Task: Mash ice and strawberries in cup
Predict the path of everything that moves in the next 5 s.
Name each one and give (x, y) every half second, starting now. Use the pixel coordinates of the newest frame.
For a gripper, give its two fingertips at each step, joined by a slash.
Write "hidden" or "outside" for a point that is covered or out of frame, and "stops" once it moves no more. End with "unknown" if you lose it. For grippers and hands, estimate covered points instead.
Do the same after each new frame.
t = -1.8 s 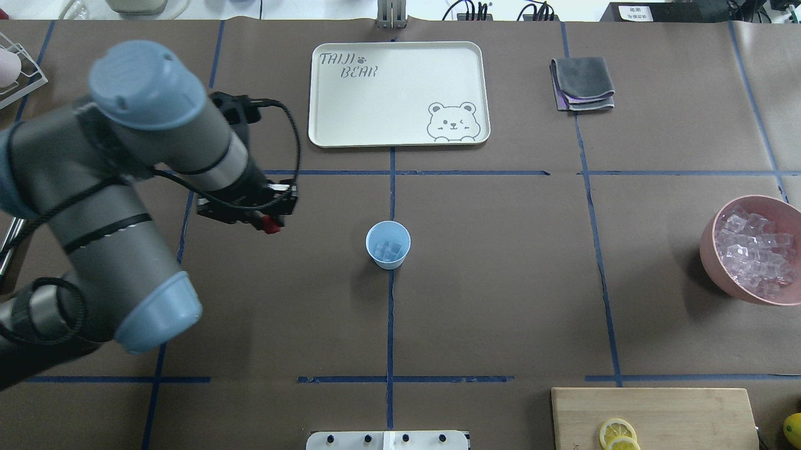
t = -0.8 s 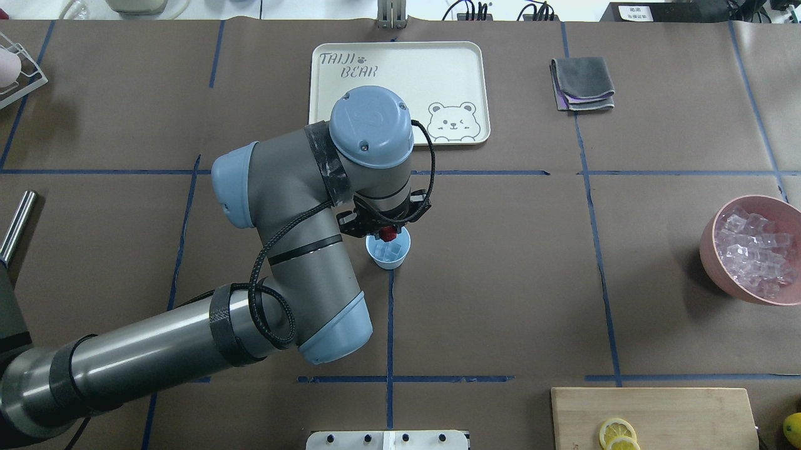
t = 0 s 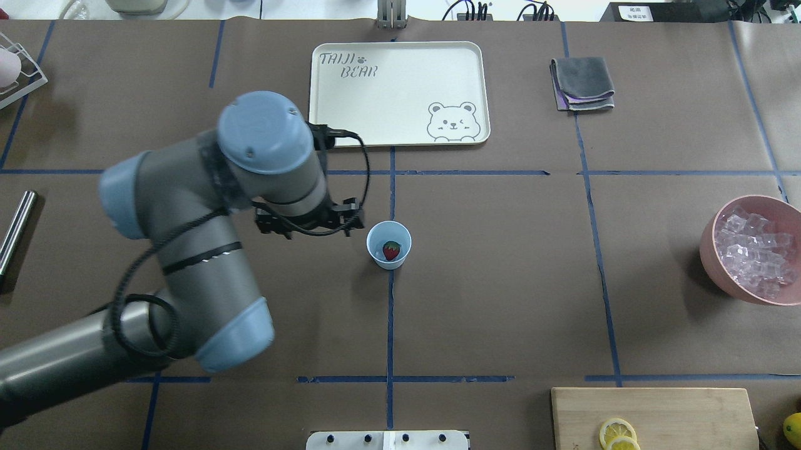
steel muddler with black tip: (11, 239) (11, 239) (11, 239) (11, 239) (11, 239) (11, 239) (12, 238) (15, 232) (59, 171) (114, 129) (202, 135)
robot's left gripper: (294, 234)/(347, 232) (105, 169)/(156, 181) outside/(29, 182) outside/(21, 196) outside/(32, 205) (5, 211)/(45, 218) (15, 215)/(42, 220) (27, 207)/(39, 209) (69, 134)/(80, 139) (136, 85)/(144, 93) (235, 122)/(239, 136)

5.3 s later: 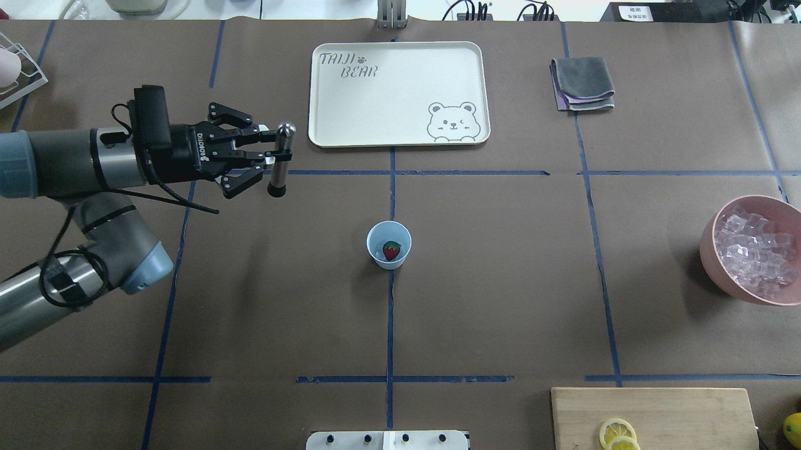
steel muddler with black tip: (280, 160) (361, 195) (380, 207) (391, 218) (397, 232) (397, 219) (389, 192) (360, 205) (302, 219) (186, 215) (68, 212)
robot's left gripper: (292, 140)/(295, 156) (371, 176)/(376, 193) (390, 177)/(397, 193) (396, 204)/(403, 220) (402, 223)/(409, 239) (400, 200)/(408, 215) (395, 165)/(403, 180) (384, 172)/(395, 186) (327, 189)/(339, 201) (211, 180)/(225, 189) (54, 179)/(72, 183)

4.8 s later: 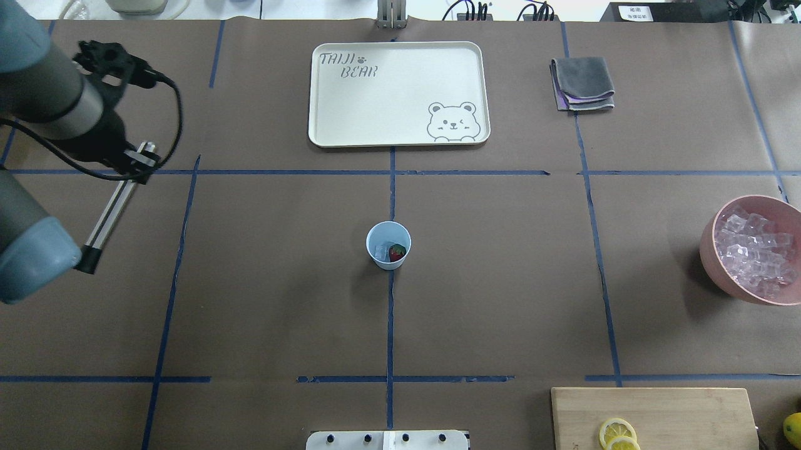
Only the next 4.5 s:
steel muddler with black tip: (118, 209) (15, 215) (0, 226) (0, 238) stops
robot's left gripper: (130, 173)/(146, 180) (12, 192)/(30, 195) outside/(12, 206) outside/(9, 217) outside/(8, 220) outside/(24, 219) outside outside outside outside

